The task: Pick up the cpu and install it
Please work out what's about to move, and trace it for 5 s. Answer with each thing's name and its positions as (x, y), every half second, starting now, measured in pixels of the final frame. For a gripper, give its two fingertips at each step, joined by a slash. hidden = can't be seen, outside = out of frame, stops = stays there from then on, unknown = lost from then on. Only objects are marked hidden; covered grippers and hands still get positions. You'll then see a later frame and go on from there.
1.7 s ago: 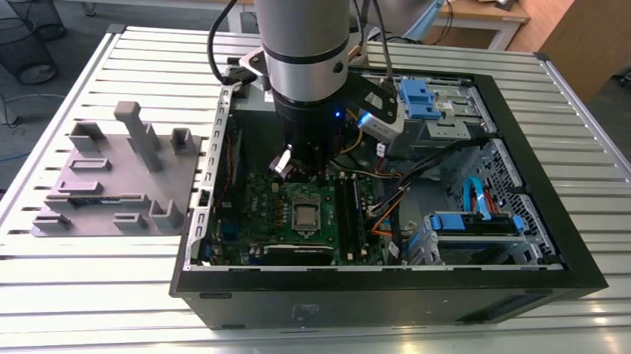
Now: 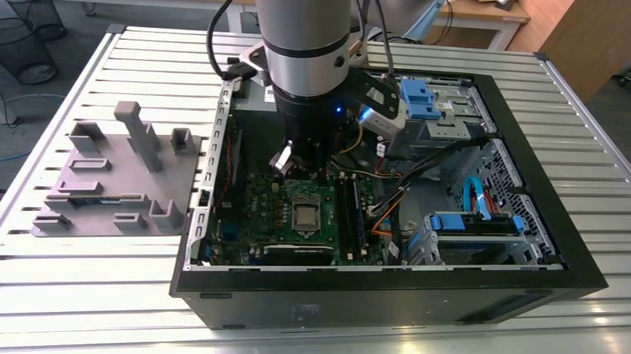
gripper: (322, 187)/(322, 188) (322, 187)/(322, 187) (323, 187)/(322, 187) (321, 187)/(321, 187) (319, 187)/(319, 188) (319, 187)/(319, 187) (319, 186)/(319, 186) (321, 184)/(321, 185) (323, 182)/(322, 182) (325, 178)/(324, 179) (326, 175)/(326, 175)

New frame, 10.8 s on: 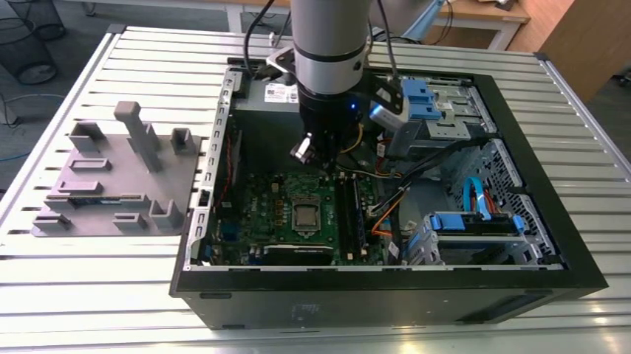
gripper: (332, 178)/(331, 178) (331, 180)/(331, 181) (330, 184)/(330, 184) (329, 186)/(329, 187) (329, 190)/(329, 190) (329, 194)/(328, 194) (329, 196)/(328, 196) (329, 196)/(328, 197) (328, 198)/(328, 199) (328, 201)/(328, 201) (328, 204)/(328, 204)

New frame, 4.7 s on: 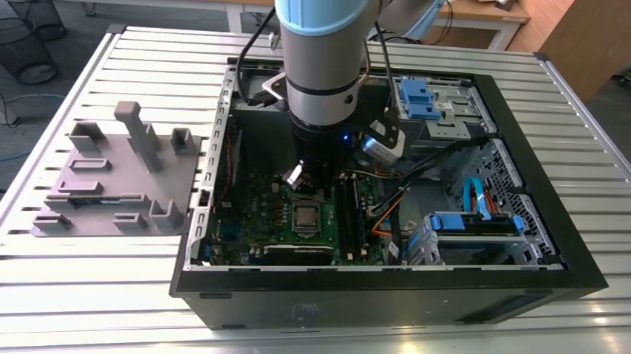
gripper: (328, 202)/(328, 203) (328, 204)/(328, 204) (328, 205)/(327, 205) (328, 206)/(327, 206) (328, 206)/(327, 206) (327, 207)/(327, 208) (327, 209)/(327, 209) (327, 211)/(327, 211) (327, 214)/(327, 215) stops

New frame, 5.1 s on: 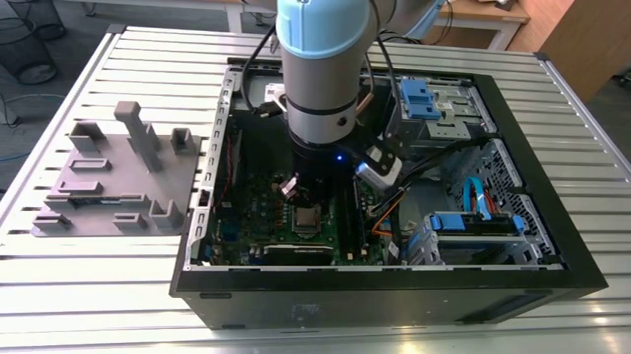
gripper: (327, 218)/(327, 218) (328, 219)/(328, 219) (329, 220)/(329, 220) (329, 222)/(328, 222) (329, 222)/(328, 222) (329, 223)/(329, 223) (329, 225)/(329, 225) (329, 226)/(329, 226) (330, 228)/(330, 228) stops

